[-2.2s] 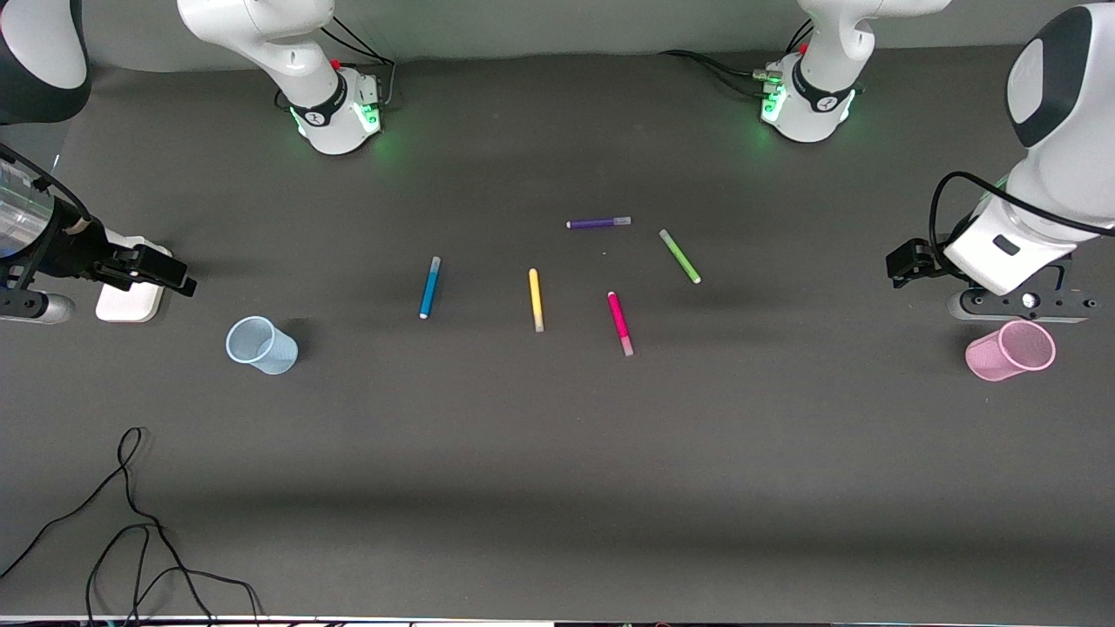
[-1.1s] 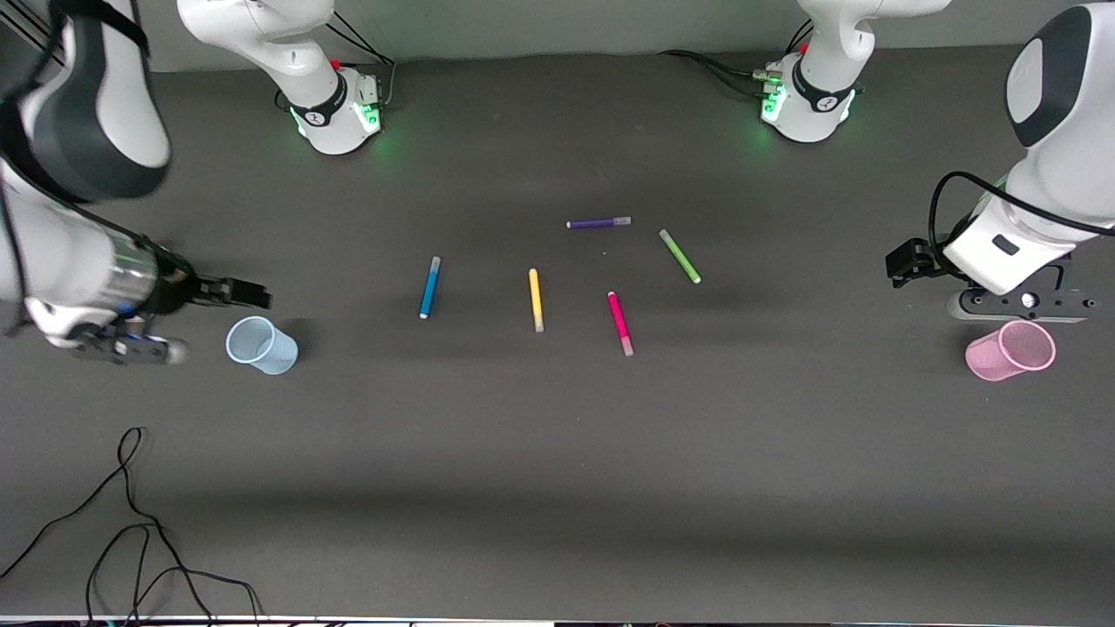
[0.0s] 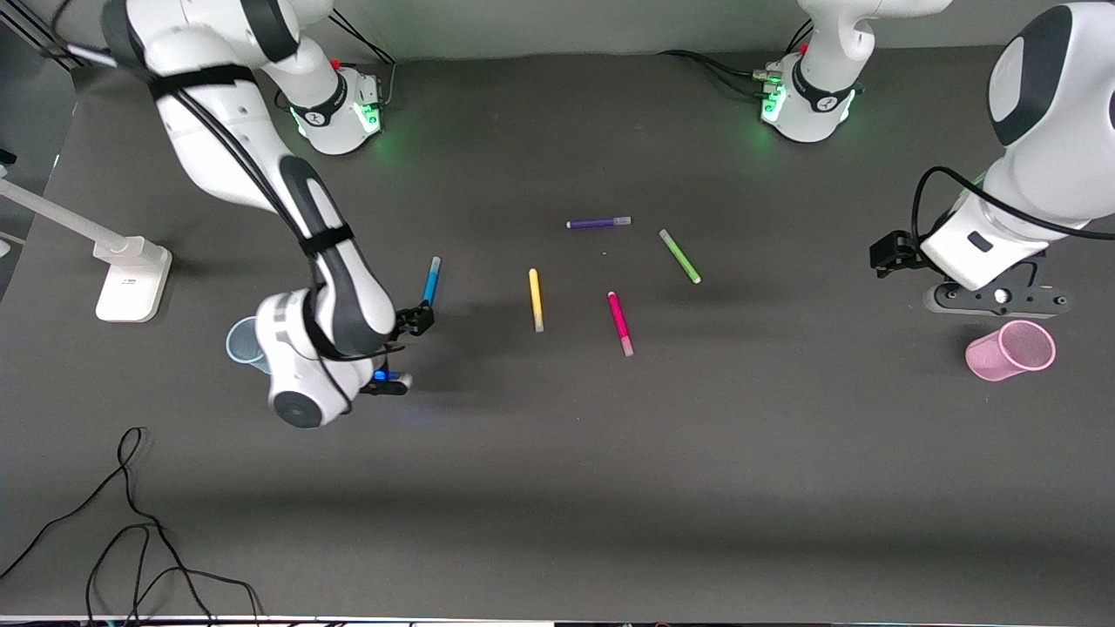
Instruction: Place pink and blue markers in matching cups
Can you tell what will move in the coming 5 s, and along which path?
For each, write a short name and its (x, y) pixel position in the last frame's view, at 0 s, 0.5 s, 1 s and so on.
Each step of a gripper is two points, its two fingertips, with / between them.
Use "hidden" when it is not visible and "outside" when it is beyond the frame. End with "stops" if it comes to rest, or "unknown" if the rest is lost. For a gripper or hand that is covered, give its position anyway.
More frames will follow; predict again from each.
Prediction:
blue marker: (430, 287) (430, 287) (429, 288) (405, 303) (344, 336) (248, 360) (204, 352) (206, 345) (220, 345) (243, 350) (252, 352)
pink marker: (620, 324) (620, 324) (620, 324) (620, 324) (620, 324) hidden hidden hidden (727, 284) (847, 262) (964, 289)
robot's left gripper: (884, 273)/(957, 275) (812, 286)/(876, 287) (720, 308)/(777, 306) (656, 332)/(708, 326) (617, 340)/(662, 330) (607, 339)/(647, 330) (607, 341)/(634, 335) (622, 342)/(630, 340) (701, 315)/(711, 313) (831, 271)/(843, 272) (964, 280)/(978, 284)
robot's right gripper: (381, 302)/(424, 303) (401, 294)/(440, 294) (422, 291)/(432, 291) (420, 302)/(428, 303) (339, 338)/(347, 341) (234, 369)/(243, 373) (199, 344)/(207, 347) (202, 343)/(210, 345) (214, 342)/(222, 345) (209, 339)/(238, 347) (195, 327)/(240, 340)

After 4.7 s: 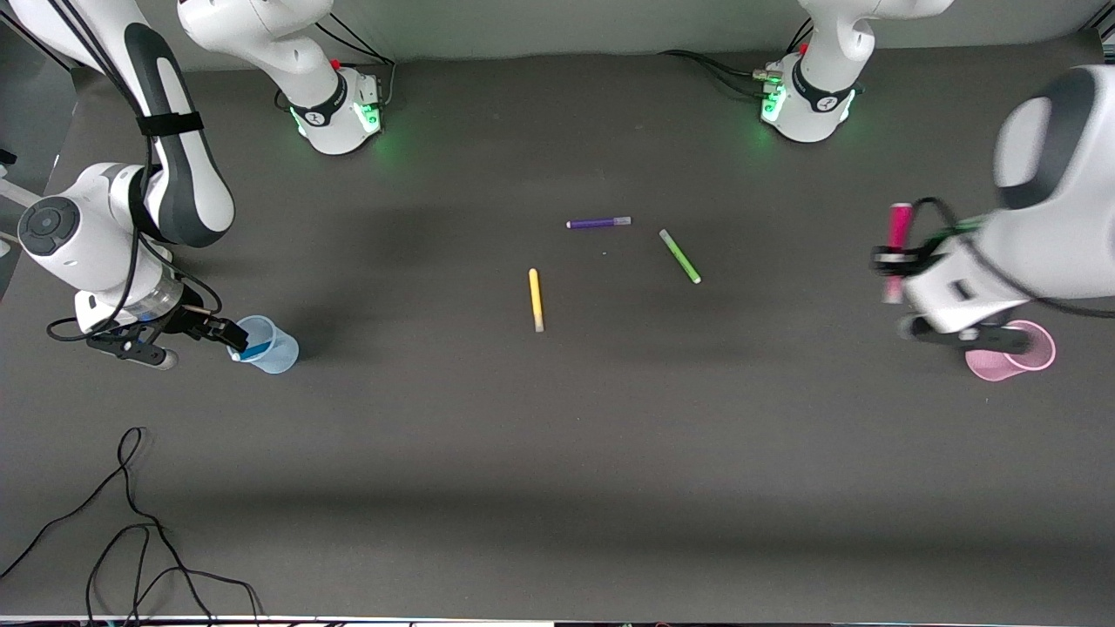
pink marker: (897, 253) (998, 308) (1051, 330) (1066, 341) (1049, 342) (1032, 342) (1018, 344) stops
robot's left gripper: (886, 270)/(899, 272) (997, 302)/(1010, 308) (1075, 333)/(1086, 343) (1058, 342)/(1065, 353) (1032, 343)/(1037, 353) (1021, 343)/(1026, 352) (1006, 339)/(1014, 352) (1024, 328)/(1054, 377) (1076, 321)/outside (1034, 293)/(1100, 343) (934, 299)/(1012, 329)
robot's right gripper: (202, 336)/(241, 347) (185, 325)/(231, 338) (139, 327)/(192, 337) (120, 303)/(176, 310) (130, 297)/(185, 303) (140, 298)/(196, 303) stops

